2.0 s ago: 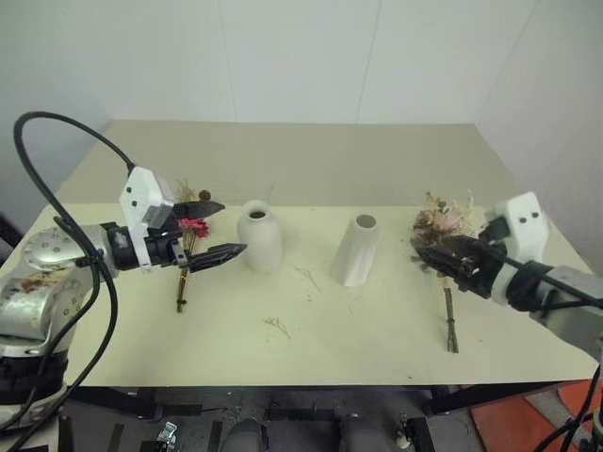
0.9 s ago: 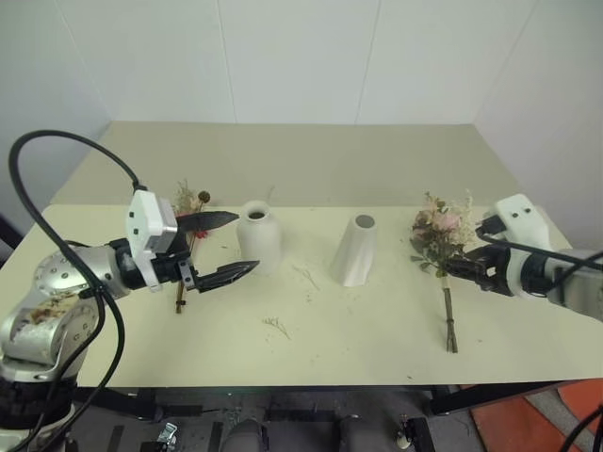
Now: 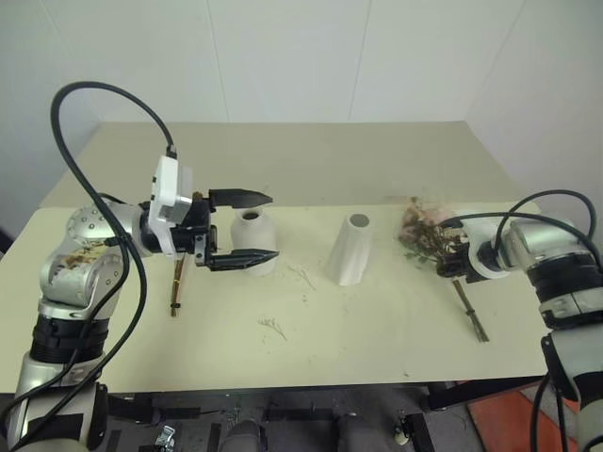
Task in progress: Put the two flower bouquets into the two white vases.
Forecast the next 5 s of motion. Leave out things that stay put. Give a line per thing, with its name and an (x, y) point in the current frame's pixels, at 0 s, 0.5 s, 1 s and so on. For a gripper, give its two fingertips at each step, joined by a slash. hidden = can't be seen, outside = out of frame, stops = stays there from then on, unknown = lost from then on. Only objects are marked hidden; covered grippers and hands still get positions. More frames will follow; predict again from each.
pale pink rose bouquet: (439, 251) (463, 155) (434, 34) (394, 61) (385, 57) (387, 59) (375, 94) (363, 110) (361, 115) (364, 117) (374, 133)
left gripper: (273, 200)/(280, 253) (271, 200)/(279, 251) (273, 200)/(280, 249) (270, 197)/(279, 244) (268, 197)/(276, 243) (266, 197)/(275, 243) (265, 198)/(274, 244) stops
right gripper: (437, 271)/(444, 266) (444, 194)/(451, 191) (407, 75)/(415, 72) (372, 110)/(380, 107) (362, 103)/(370, 100) (363, 106)/(371, 103) (353, 138)/(361, 135) (341, 153)/(350, 150) (340, 160)/(349, 157) (341, 161)/(350, 158) (352, 171)/(366, 165)

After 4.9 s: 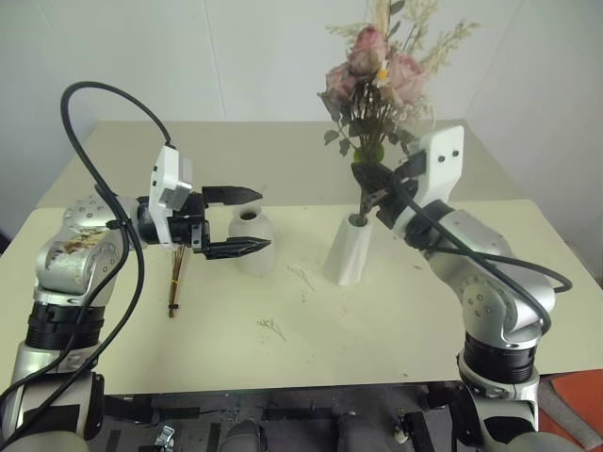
pale pink rose bouquet: (375, 127) (369, 158) (374, 162) (380, 162) stops
magenta daisy bouquet: (187, 239) (187, 239) (187, 239) (187, 239) (187, 239) (187, 239) (171, 205) (189, 86) (223, 51) (253, 91) (259, 121)
left gripper: (263, 196)/(271, 242) (260, 192)/(269, 238) (243, 207)/(252, 242) (219, 234)/(228, 250) (199, 258)/(208, 257) (189, 267)/(196, 267) (166, 241)/(172, 241) (195, 145)/(201, 148) (236, 118)/(243, 121) (259, 151)/(266, 154) (261, 178)/(268, 181)
right gripper: (351, 166)/(361, 163) (354, 190)/(387, 174) (371, 216)/(407, 190) (375, 237)/(406, 205) (381, 250)/(408, 213) (384, 253)/(411, 214) (384, 255)/(412, 217) (382, 256)/(409, 220) (381, 259)/(409, 223) (381, 258)/(410, 223) (383, 257)/(413, 220)

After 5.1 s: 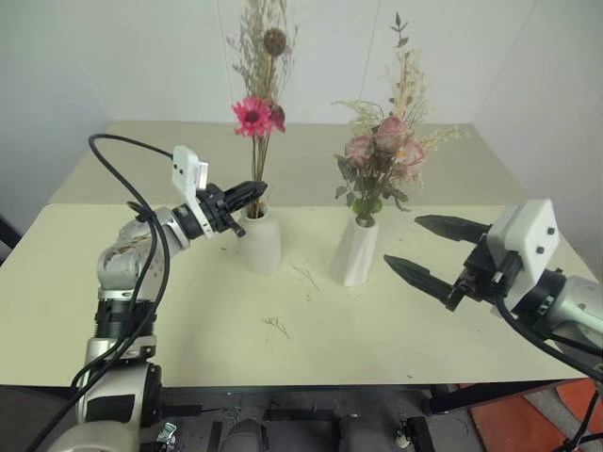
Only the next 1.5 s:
magenta daisy bouquet: (259, 126) (254, 162) stops
left gripper: (261, 183)/(268, 186) (238, 192)/(255, 212) (212, 210)/(233, 246) (200, 219)/(219, 266)
right gripper: (383, 256)/(414, 219) (384, 257)/(414, 221) (391, 256)/(421, 222) (400, 254)/(430, 222)

